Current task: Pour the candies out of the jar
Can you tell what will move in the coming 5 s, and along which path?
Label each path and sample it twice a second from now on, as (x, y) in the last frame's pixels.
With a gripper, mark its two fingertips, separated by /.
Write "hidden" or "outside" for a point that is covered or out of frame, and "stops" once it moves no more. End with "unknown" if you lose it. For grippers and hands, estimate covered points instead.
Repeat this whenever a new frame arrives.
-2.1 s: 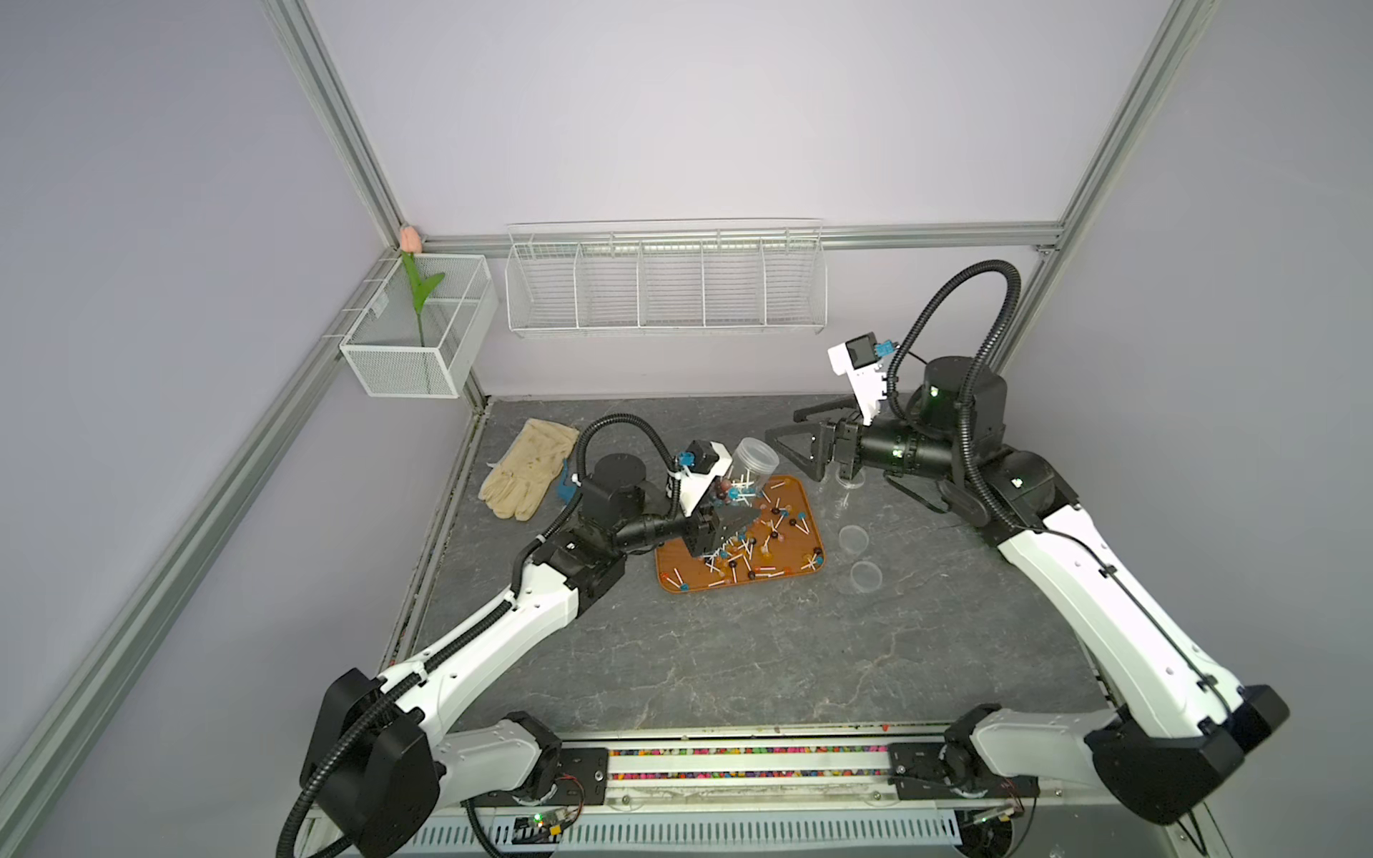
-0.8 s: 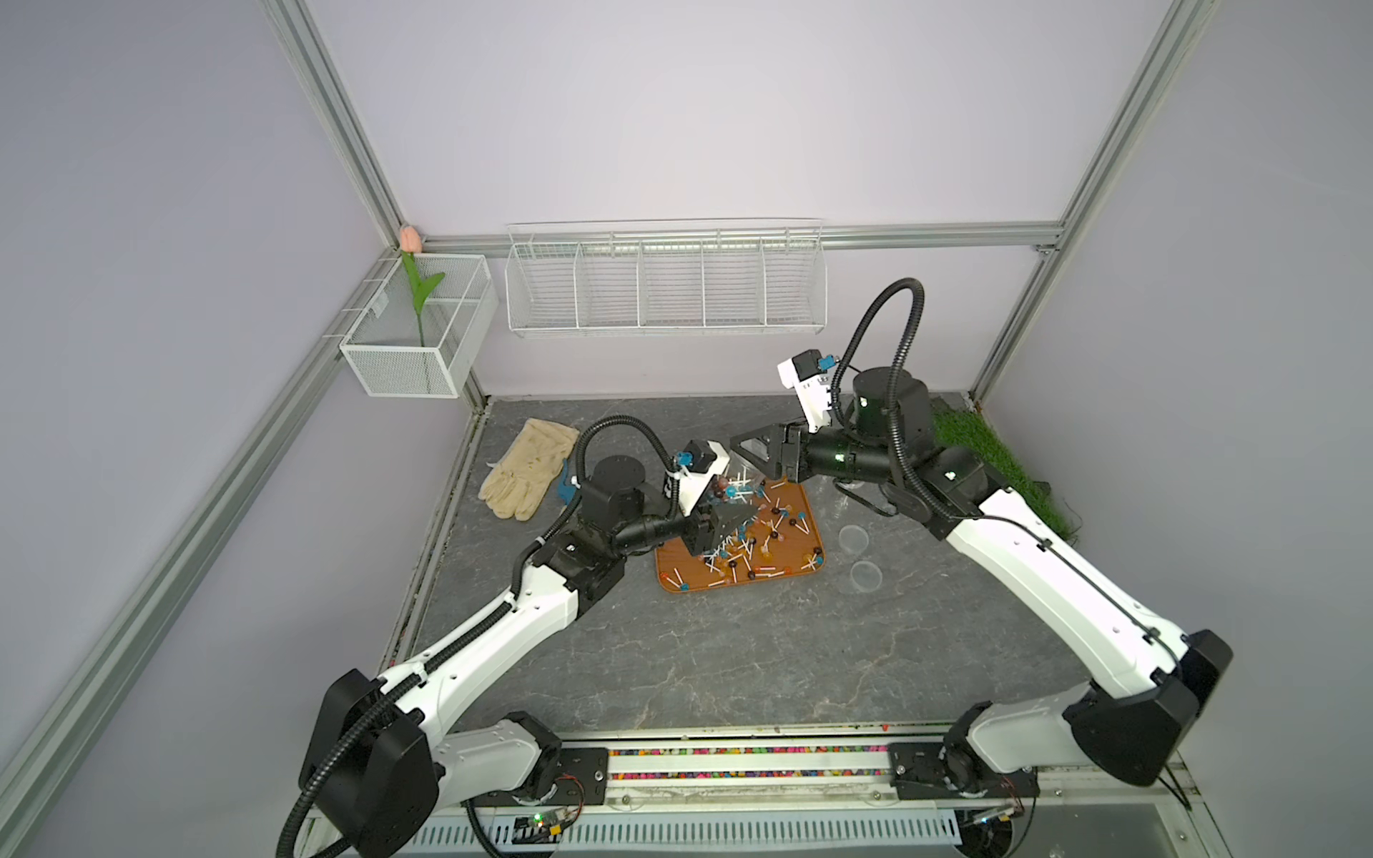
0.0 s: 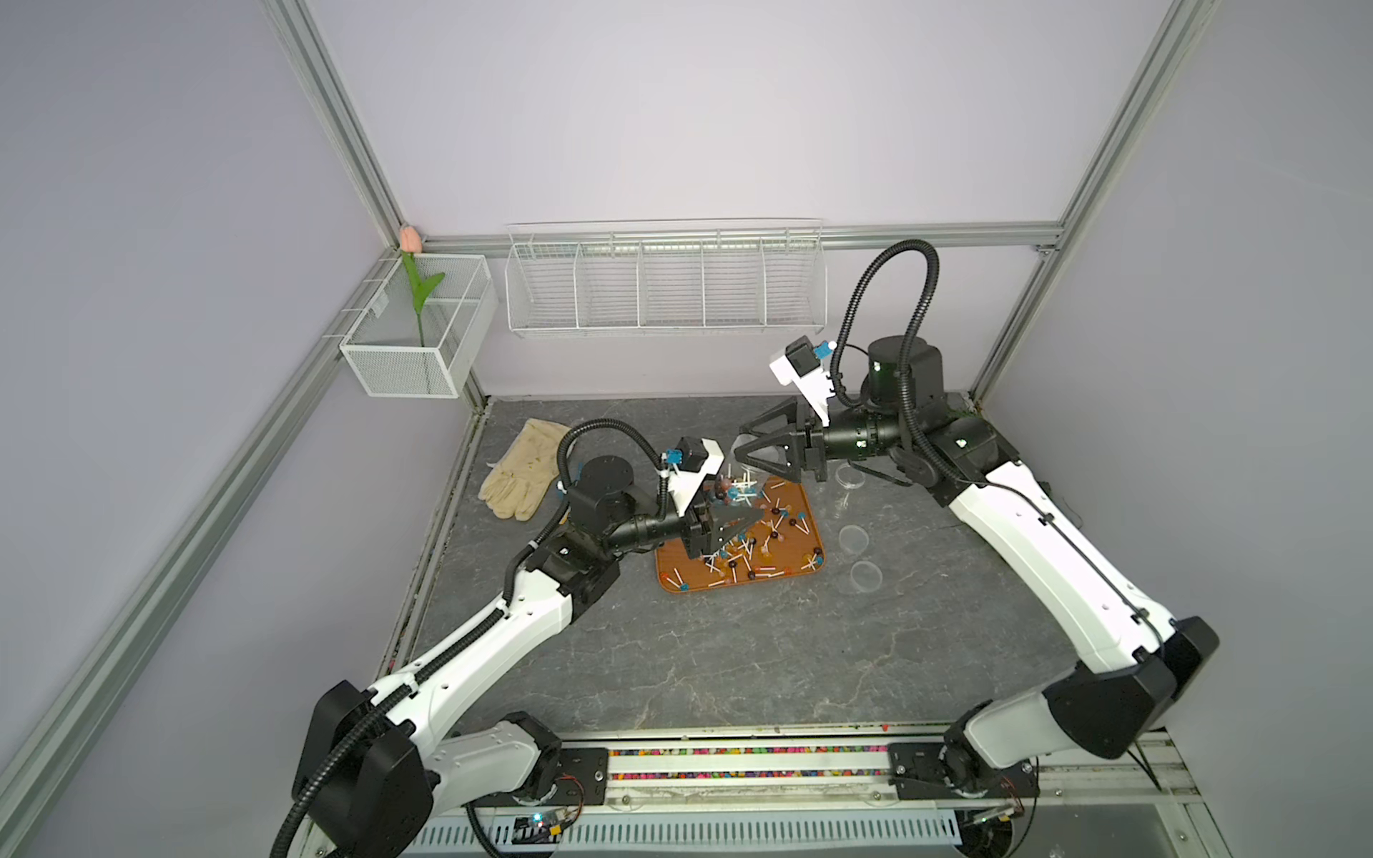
robot's right gripper: (735, 455)/(740, 434) (738, 467)/(739, 439) (731, 456)/(744, 421) (725, 441)/(760, 424) (720, 446)/(747, 434) (722, 448)/(743, 437) (731, 467)/(734, 439) (728, 489)/(727, 437) (732, 437)/(763, 407) (720, 446)/(745, 433) (720, 447)/(739, 431)

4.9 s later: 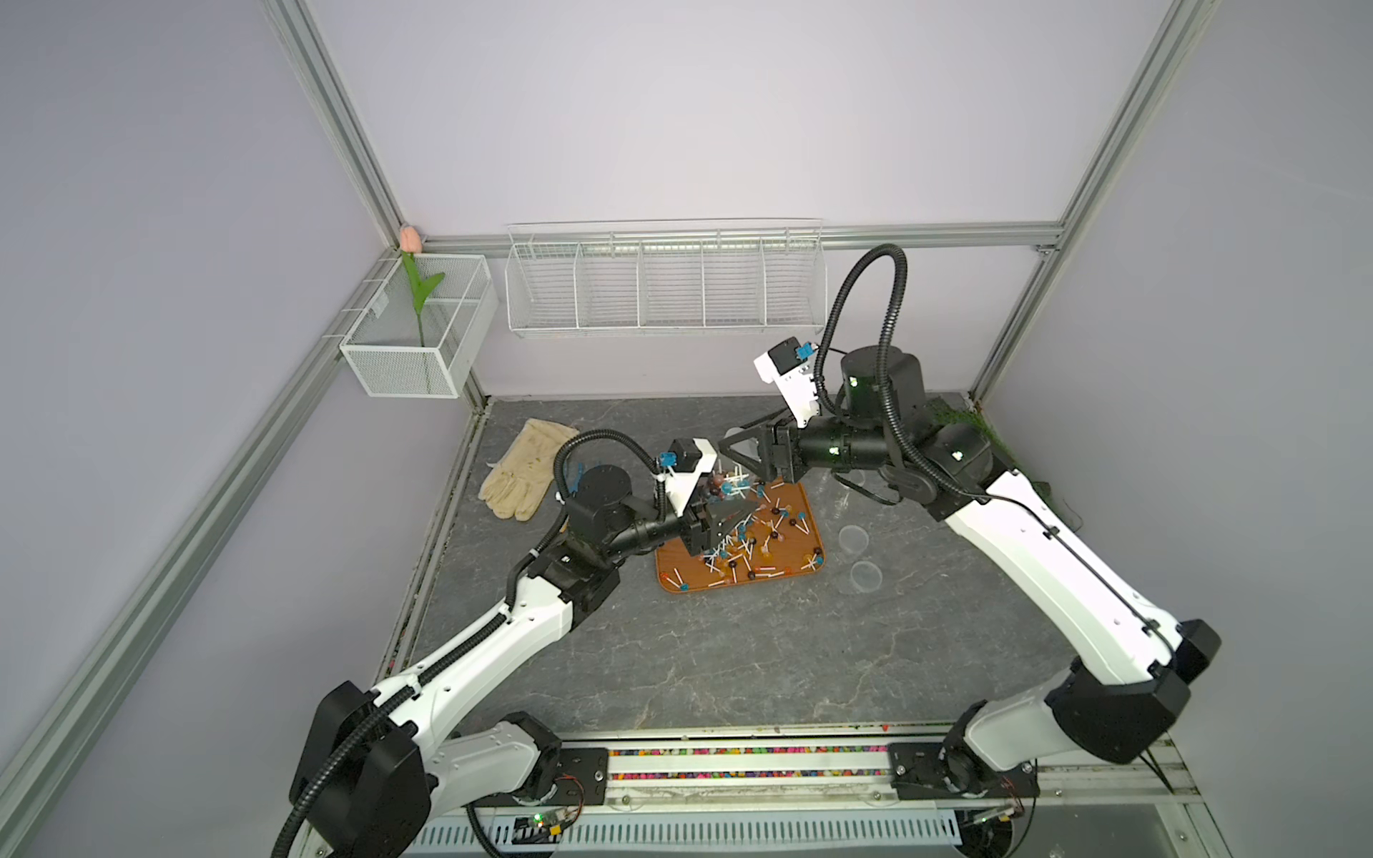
robot's right gripper: (721, 446)/(740, 433) (733, 472)/(734, 438) (730, 500)/(726, 440) (735, 464)/(750, 415) (727, 443)/(761, 409) (712, 447)/(740, 425) (714, 448)/(736, 429) (728, 478)/(731, 444) (729, 483)/(730, 448) (728, 484)/(739, 427) (729, 450)/(765, 417)

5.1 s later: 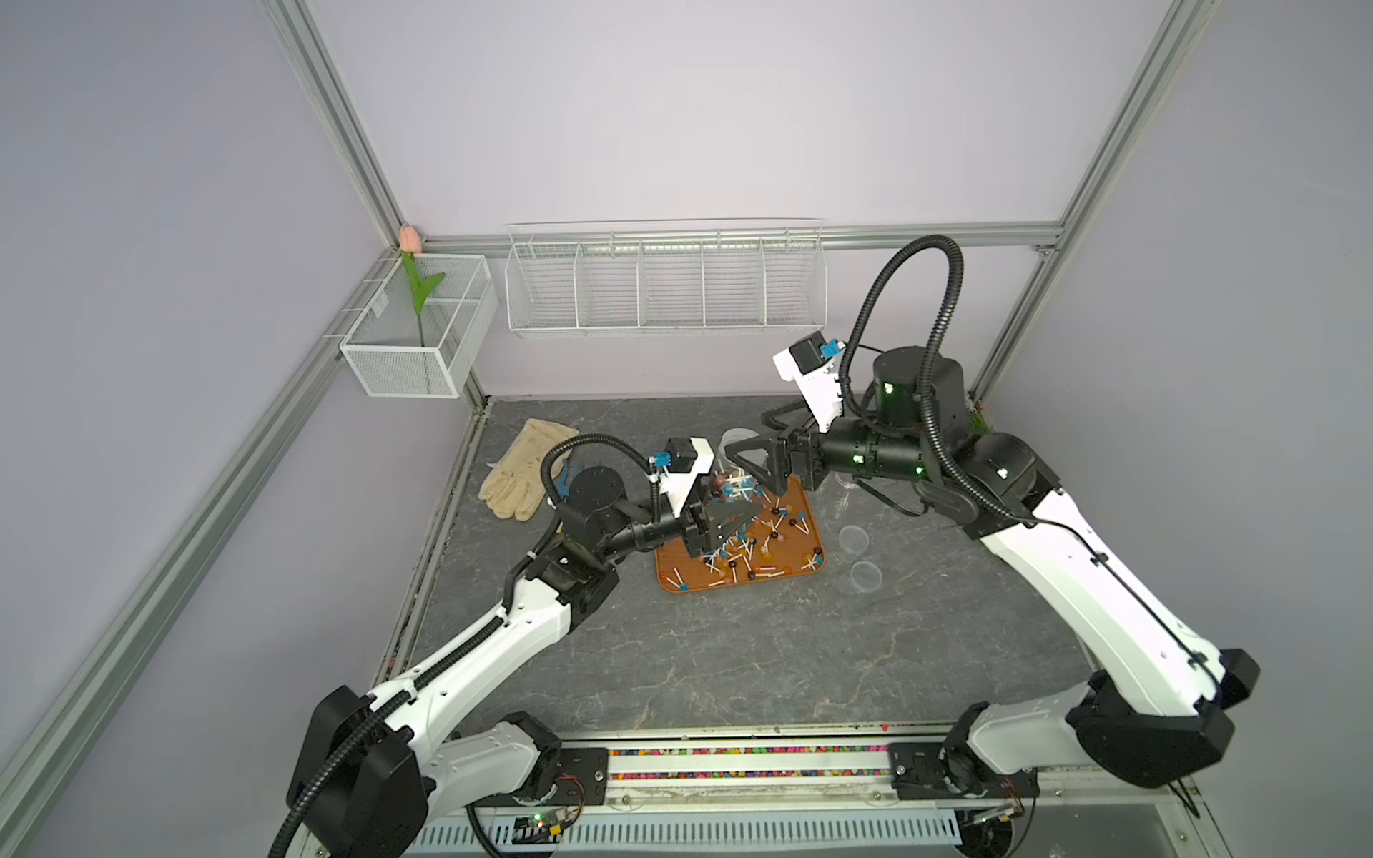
robot's right gripper: (726, 451)/(762, 419) (718, 449)/(741, 430) (724, 466)/(735, 439) (732, 487)/(734, 448) (755, 458)/(776, 407) (745, 451)/(773, 409) (717, 455)/(744, 424) (718, 454)/(732, 432) (736, 481)/(733, 446) (739, 491)/(736, 432) (761, 450)/(781, 398)

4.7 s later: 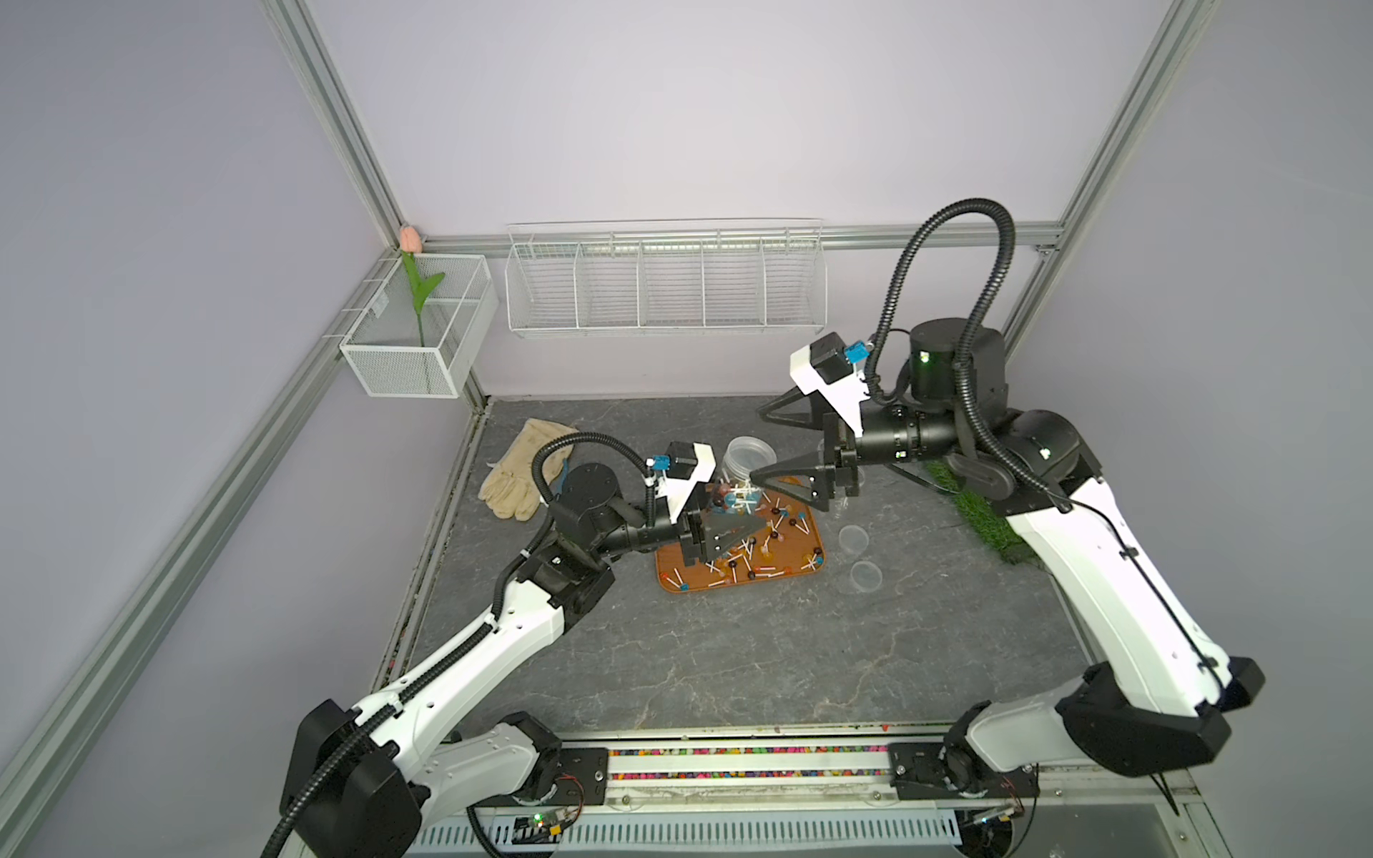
robot's right gripper: (751, 476)/(758, 416) (749, 444)/(777, 402) (722, 448)/(754, 415) (721, 449)/(750, 422) (722, 451)/(742, 429) (737, 472)/(740, 441) (738, 480)/(737, 444) (738, 483)/(736, 440) (737, 460)/(751, 406) (738, 449)/(776, 415) (724, 452)/(754, 429)

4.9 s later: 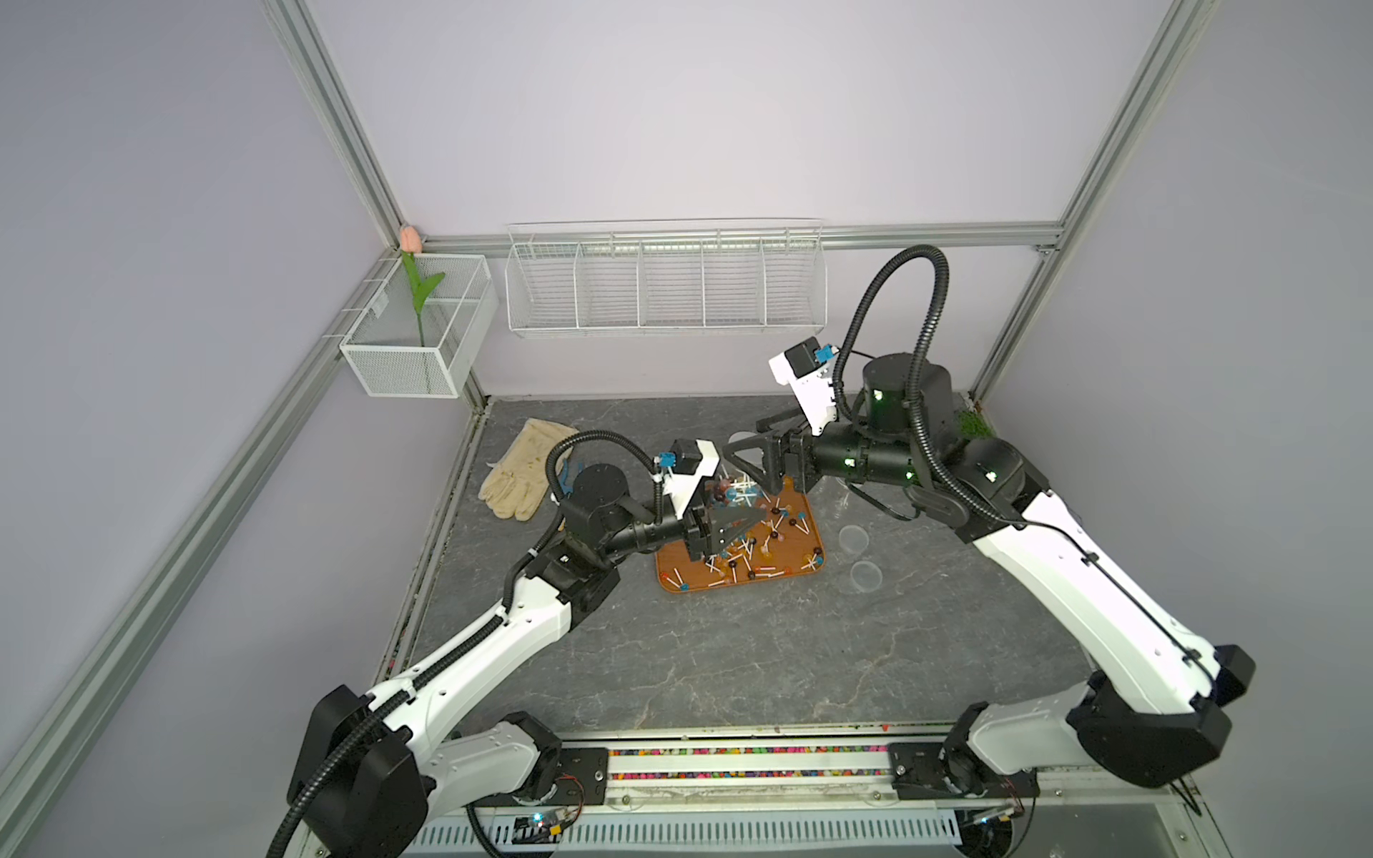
robot's right gripper: (724, 451)/(757, 427) (725, 452)/(746, 435) (731, 472)/(737, 439) (732, 479)/(732, 443) (732, 480)/(732, 442) (731, 484)/(732, 440) (729, 488)/(732, 431) (729, 473)/(744, 418) (720, 479)/(747, 423) (718, 469)/(743, 422) (716, 466)/(735, 428)

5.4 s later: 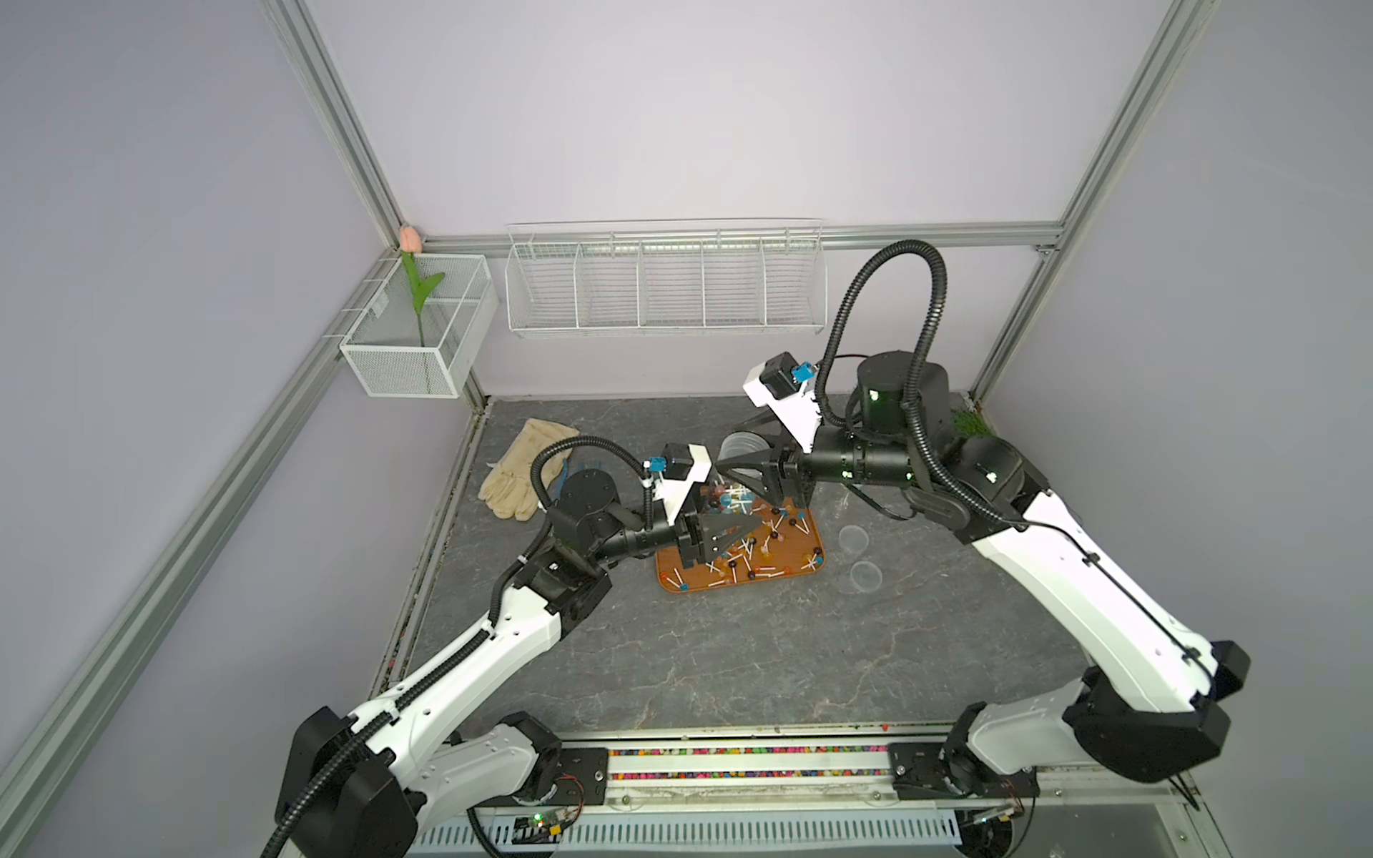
clear plastic candy jar: (738, 485) (735, 489) (731, 493) (729, 495) (732, 495) (735, 493) (740, 493) (748, 494) (758, 507) (779, 520) (789, 534)
clear round jar lid: (742, 450) (766, 493) (790, 536) (804, 581) (806, 586) (810, 593) stops
robot's left gripper: (744, 486)/(757, 517) (742, 500)/(754, 531) (736, 500)/(748, 531) (734, 499)/(747, 530) (736, 499)/(749, 530) (738, 499)/(751, 529) (742, 499)/(756, 527) (750, 503)/(764, 527) (745, 517)/(765, 534) (749, 539)/(768, 559) (736, 540)/(744, 570)
robot's right gripper: (717, 466)/(734, 432) (741, 457)/(747, 419) (772, 455)/(790, 425) (816, 552)/(845, 543) (812, 559)/(842, 553) (784, 594)/(808, 588) (796, 606)/(820, 602) (818, 544)/(847, 541) (850, 516)/(888, 517) (865, 520)/(904, 524) (866, 527)/(904, 531)

